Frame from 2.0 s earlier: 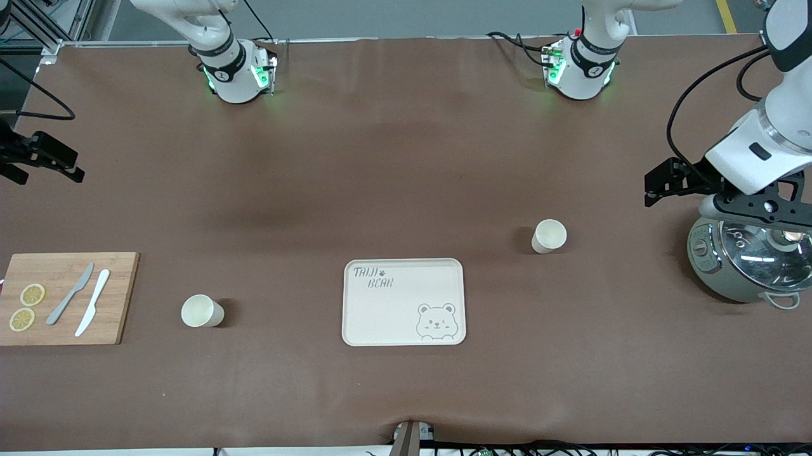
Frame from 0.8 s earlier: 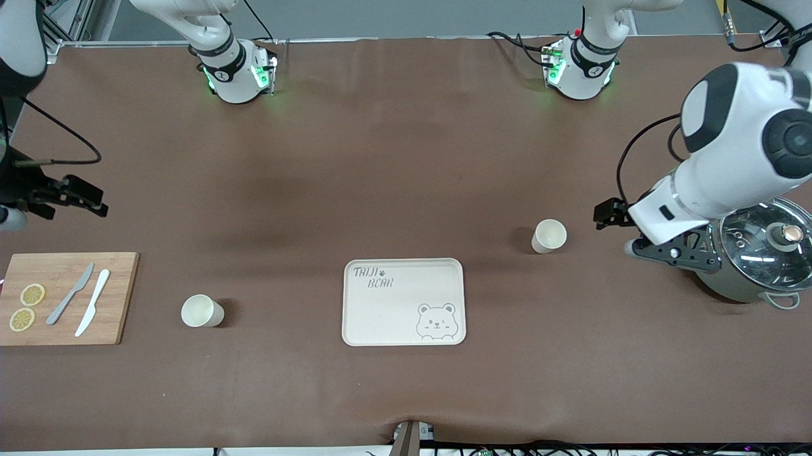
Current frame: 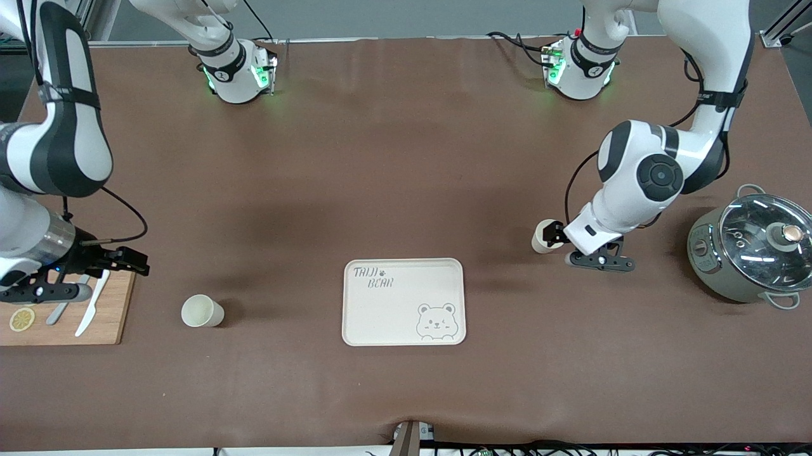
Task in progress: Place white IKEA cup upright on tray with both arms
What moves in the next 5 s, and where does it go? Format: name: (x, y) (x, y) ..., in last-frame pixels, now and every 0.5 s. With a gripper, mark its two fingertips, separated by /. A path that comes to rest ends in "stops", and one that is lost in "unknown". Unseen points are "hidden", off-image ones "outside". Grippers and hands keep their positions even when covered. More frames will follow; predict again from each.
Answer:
white cup: (202, 310) (202, 310) (202, 310) (202, 310) (202, 310) (202, 310) (202, 310) (203, 311) (204, 311) (211, 312) (220, 312)
white cup: (548, 236) (548, 236) (548, 236) (548, 236) (548, 236) (548, 236) (544, 239) (524, 256) (504, 273) (476, 276) (443, 271)
robot's left gripper: (550, 244)/(586, 248) (545, 242)/(580, 246) (545, 236)/(579, 240) (545, 235)/(579, 239) (544, 238)/(577, 242) (545, 241)/(569, 245) (553, 246)/(555, 246) (550, 266)/(551, 266) (516, 280)/(518, 280) (480, 280)/(482, 280) (453, 273)/(454, 273)
robot's right gripper: (104, 275)/(147, 272) (123, 297)/(163, 295) (146, 308)/(183, 305) (157, 310)/(194, 307) (162, 313)/(198, 309) (169, 316)/(204, 311) (170, 317)/(205, 313) (181, 318)/(204, 315) (195, 317)/(196, 317) (194, 320)/(195, 320) (208, 316)/(209, 315)

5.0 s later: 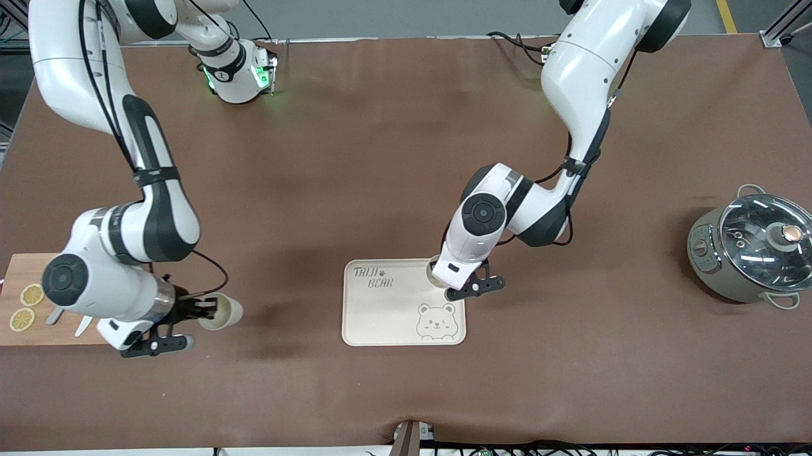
white cup: (221, 312) (298, 298) (342, 289) (356, 289) (363, 291) stops
robot's left gripper: (452, 273)/(453, 273) (446, 274)/(447, 274) (441, 282)/(444, 281) (431, 286)/(457, 278) (458, 280)/(494, 271) (557, 301)/(599, 300) (621, 305)/(666, 309) (672, 261)/(723, 267) (687, 221)/(740, 227) (673, 219)/(726, 226) (655, 211)/(708, 221)
robot's right gripper: (210, 315)/(212, 315) (288, 299)/(289, 299) (339, 287)/(340, 287) (345, 293)/(347, 293) (356, 291)/(357, 291) (356, 293)/(357, 293) (347, 294)/(362, 295) (327, 290)/(361, 295) (253, 247)/(296, 250) (115, 211)/(164, 210) (34, 193)/(85, 194)

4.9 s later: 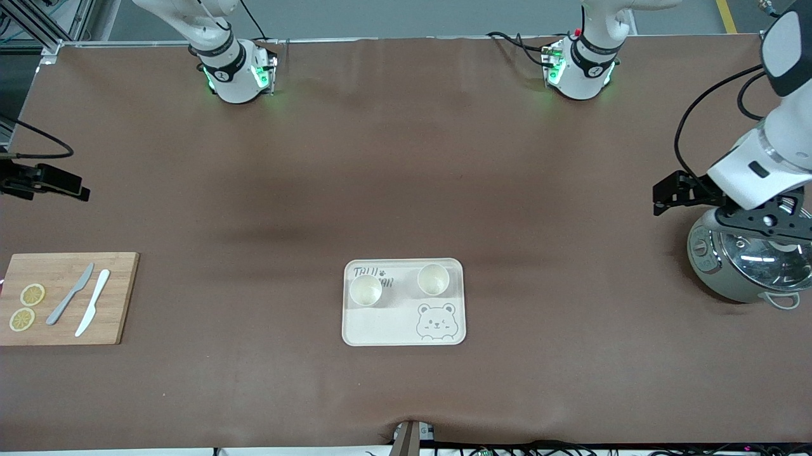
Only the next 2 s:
robot's left gripper: (658, 212)/(711, 221) (647, 211)/(700, 220) (646, 212)/(699, 219) (642, 211)/(694, 219) (636, 211)/(687, 219)
robot's right gripper: (36, 195)/(87, 196) (19, 198)/(71, 197) (14, 201)/(66, 202) stops

